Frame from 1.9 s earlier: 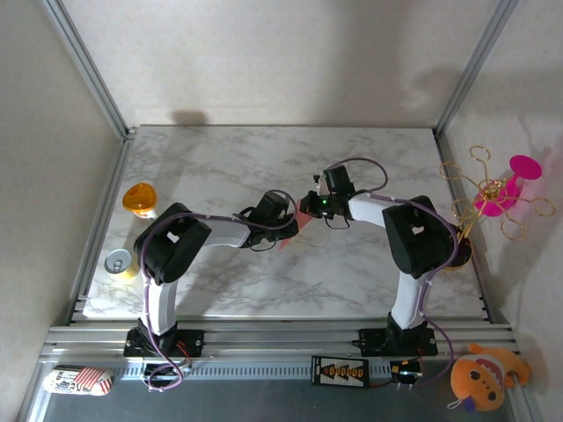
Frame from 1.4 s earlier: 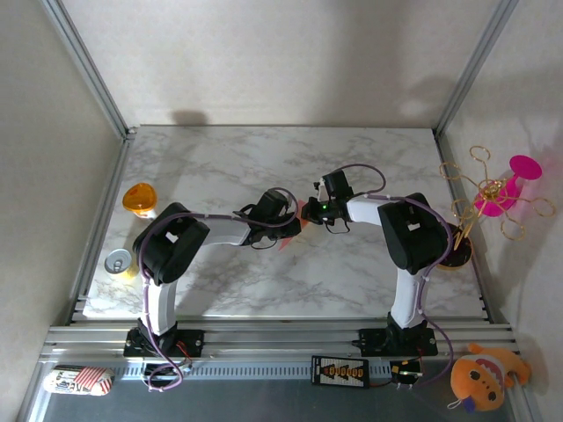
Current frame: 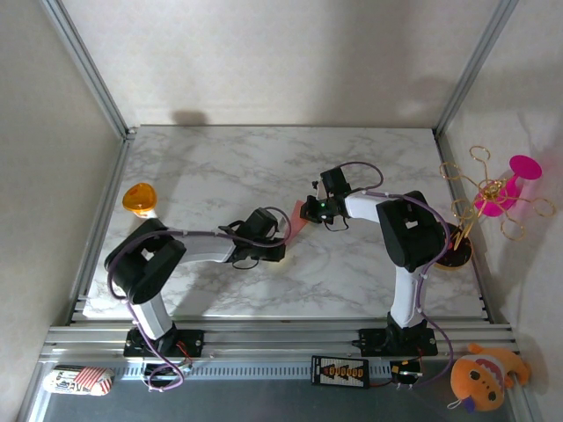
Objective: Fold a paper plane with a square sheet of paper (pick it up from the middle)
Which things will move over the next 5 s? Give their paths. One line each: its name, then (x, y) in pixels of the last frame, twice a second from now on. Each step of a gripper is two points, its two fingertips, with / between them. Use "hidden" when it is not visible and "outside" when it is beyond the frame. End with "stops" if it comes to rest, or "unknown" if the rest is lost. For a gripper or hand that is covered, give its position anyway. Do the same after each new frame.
pink folded paper plane: (298, 221) (299, 221) (299, 221) (300, 222) (302, 224) (302, 224) (304, 225) (296, 222) (272, 222) (259, 226) (269, 230)
robot's left gripper: (282, 253)/(282, 253) (263, 228)/(273, 227) (224, 219)/(252, 213) (218, 222)/(247, 215) (219, 222)/(248, 216) (220, 223)/(249, 217) (220, 224)/(248, 218) (216, 223)/(243, 215) (196, 225)/(219, 209) (211, 230)/(230, 215) (238, 238)/(248, 229)
robot's right gripper: (302, 217)/(302, 217) (300, 206)/(307, 208) (292, 204)/(308, 206) (297, 214)/(310, 216) (297, 215)/(310, 217) (298, 217)/(306, 218) (301, 216)/(306, 217) (299, 212)/(300, 212) (258, 202)/(258, 202) (269, 216)/(269, 216) (281, 219)/(281, 219)

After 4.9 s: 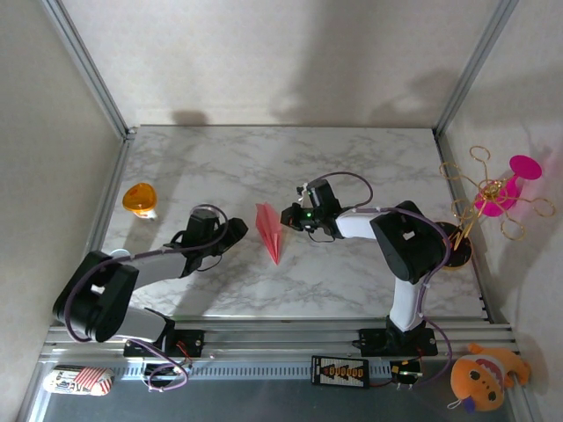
pink folded paper plane: (269, 230) (269, 229) (271, 230) (274, 230) (274, 229) (274, 222) (274, 212) stops
robot's left gripper: (232, 237)/(244, 227) (254, 229)/(258, 225) (259, 231)/(262, 228) (263, 227)/(263, 227) (264, 226)/(264, 226) (260, 216)/(261, 216) (259, 212)/(259, 211) (257, 212)/(257, 212) (256, 215)/(257, 214) (255, 218)/(257, 217) (251, 216)/(257, 210)
robot's right gripper: (280, 220)/(280, 220) (281, 219)/(281, 219) (282, 219)/(282, 219) (280, 221)/(285, 222) (279, 223)/(284, 224) (284, 217)/(284, 217) (288, 209)/(288, 209) (289, 212)/(289, 212) stops

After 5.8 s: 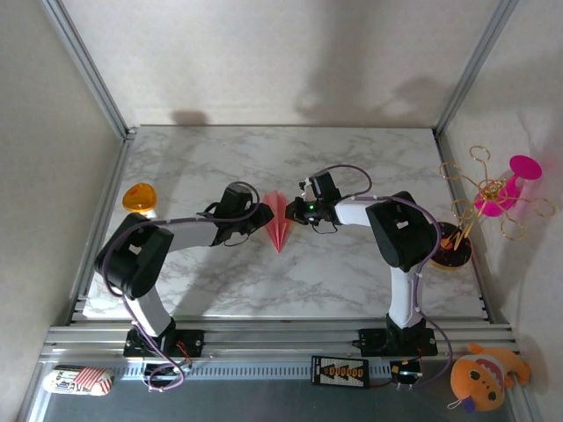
pink folded paper plane: (276, 218) (277, 219) (279, 220) (279, 221) (281, 220) (279, 219) (280, 219) (277, 212) (268, 200) (263, 197) (262, 196)
robot's left gripper: (265, 219)/(271, 215) (267, 228)/(274, 223) (272, 233)/(283, 227) (275, 231)/(285, 227) (279, 230)/(288, 226) (275, 228)/(281, 226) (277, 226)/(281, 225) (276, 222)/(276, 222) (265, 193)/(265, 193) (258, 199)/(261, 199) (258, 202)/(262, 202)
robot's right gripper: (285, 216)/(286, 216) (285, 217)/(286, 217) (285, 217)/(286, 217) (284, 216)/(286, 216) (284, 214)/(285, 214) (284, 214)/(285, 214) (284, 214)/(285, 214) (286, 205)/(296, 209) (311, 201)/(332, 208) stops

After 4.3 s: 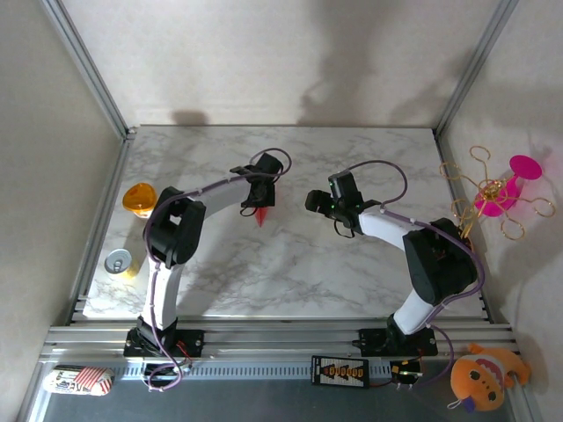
pink folded paper plane: (263, 197) (262, 196) (262, 197) (262, 197) (263, 196) (263, 195) (263, 194) (267, 186) (271, 183) (274, 182) (274, 178)
robot's left gripper: (260, 200)/(260, 200) (258, 201)/(262, 201) (257, 203)/(263, 203) (256, 203)/(266, 203) (259, 202)/(262, 202) (257, 200)/(262, 199) (258, 199)/(260, 199) (263, 188)/(264, 188) (265, 188)/(270, 187) (264, 187)/(273, 186) (262, 182)/(274, 182)

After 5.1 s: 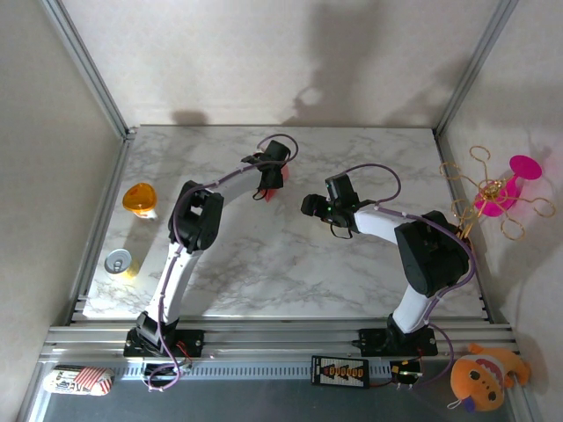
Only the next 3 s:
robot's left gripper: (262, 182)/(274, 181) (262, 180)/(274, 179) (261, 166)/(274, 164) (232, 152)/(255, 145) (144, 219)/(172, 198) (129, 236)/(157, 217) (153, 211)/(184, 204)
robot's right gripper: (306, 207)/(325, 214) (306, 205)/(325, 212) (306, 205)/(325, 212) (313, 184)/(340, 191) (353, 188)/(384, 193) (374, 202)/(406, 206) (374, 199)/(406, 201)

